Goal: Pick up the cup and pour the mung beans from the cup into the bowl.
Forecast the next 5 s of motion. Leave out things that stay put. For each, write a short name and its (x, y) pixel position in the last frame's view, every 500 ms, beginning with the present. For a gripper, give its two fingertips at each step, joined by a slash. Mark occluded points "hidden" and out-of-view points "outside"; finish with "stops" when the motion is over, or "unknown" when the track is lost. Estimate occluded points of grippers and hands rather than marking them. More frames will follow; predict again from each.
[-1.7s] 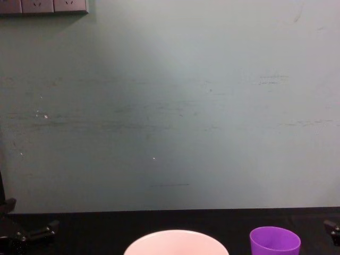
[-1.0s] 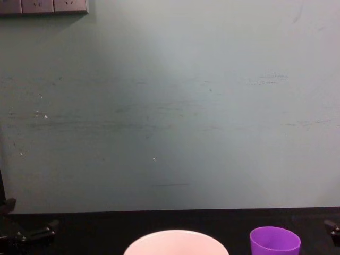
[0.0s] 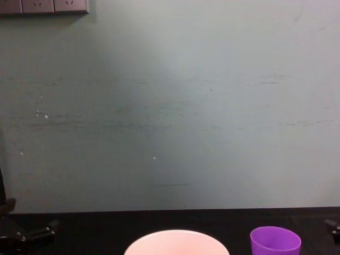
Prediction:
purple plastic cup: (275, 250) (275, 250) (275, 250) (275, 250) (275, 250) (274, 250) (274, 250) (273, 249) (273, 249) (273, 249) (292, 208)
right gripper: (327, 223)/(339, 209) (329, 230)/(339, 216) (331, 237)/(339, 223) (329, 243)/(339, 228) (312, 241)/(339, 227) (284, 246)/(317, 230) (256, 250)/(294, 233) (244, 251)/(284, 233) (245, 249)/(283, 234) (247, 249)/(281, 235) (265, 199)/(299, 188)

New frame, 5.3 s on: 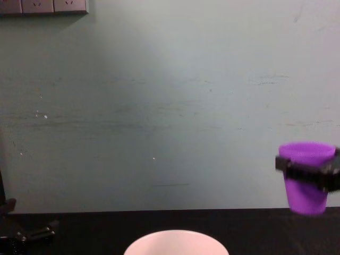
purple plastic cup: (307, 177) (311, 141) (313, 128) stops
right gripper: (278, 163)/(313, 153) (281, 125)/(317, 119) (282, 111)/(318, 106) stops

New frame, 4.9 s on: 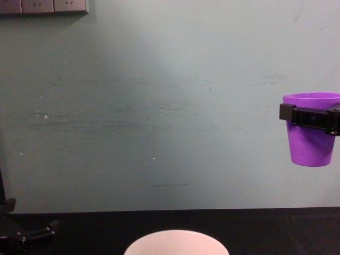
purple plastic cup: (312, 129) (312, 129) (312, 129) (312, 129) (312, 129) (312, 129) (312, 129) (312, 129) (312, 129) (302, 132) (279, 142)
right gripper: (282, 112)/(317, 107) (282, 112)/(317, 107) (282, 112)/(317, 107) (282, 112)/(317, 107) (282, 112)/(317, 107) (282, 112)/(317, 107) (282, 112)/(317, 107) (282, 112)/(317, 107) (282, 112)/(317, 107) (273, 116)/(309, 110) (251, 128)/(287, 117)

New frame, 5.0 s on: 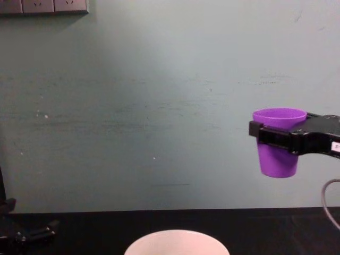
purple plastic cup: (279, 142) (270, 159) (256, 176) (242, 193) (237, 199) (231, 201) (228, 205) (224, 204) (224, 205) (224, 203) (231, 198)
mung beans: hidden hidden hidden hidden hidden hidden (223, 216) (211, 222) (211, 226) (210, 228) hidden
right gripper: (251, 128)/(287, 117) (242, 152)/(275, 135) (228, 179)/(256, 149) (219, 205)/(234, 165) (219, 218)/(221, 174) (217, 222)/(212, 177) (217, 225)/(203, 182) (218, 227)/(197, 185) (220, 227)/(195, 188) (220, 226)/(194, 188) (226, 221)/(202, 181)

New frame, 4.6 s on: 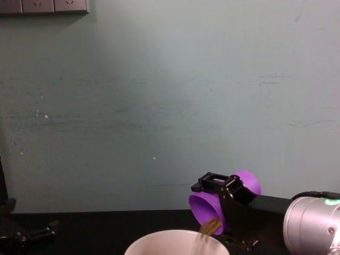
purple plastic cup: (224, 202) (233, 197) (242, 191) (251, 185) (290, 179) (307, 188) (310, 202) (321, 213) (331, 220) (327, 226) (318, 231)
right gripper: (220, 226)/(193, 188) (227, 220)/(204, 180) (235, 214)/(214, 171) (242, 208)/(225, 163) (266, 190)/(280, 149) (276, 189)/(307, 156) (279, 197)/(315, 171) (291, 204)/(328, 183) (299, 209)/(337, 189) (297, 214)/(335, 196) (291, 217)/(327, 201)

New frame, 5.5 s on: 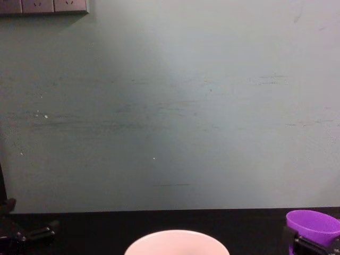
purple plastic cup: (312, 242) (302, 246) (300, 248) (298, 250) (297, 253) stops
right gripper: (285, 233)/(321, 219) (275, 240)/(312, 226) (273, 243)/(309, 229) (271, 245)/(307, 230) (269, 248)/(304, 229) (268, 247)/(303, 229) (269, 233)/(306, 216) (276, 201)/(315, 187) outside outside outside

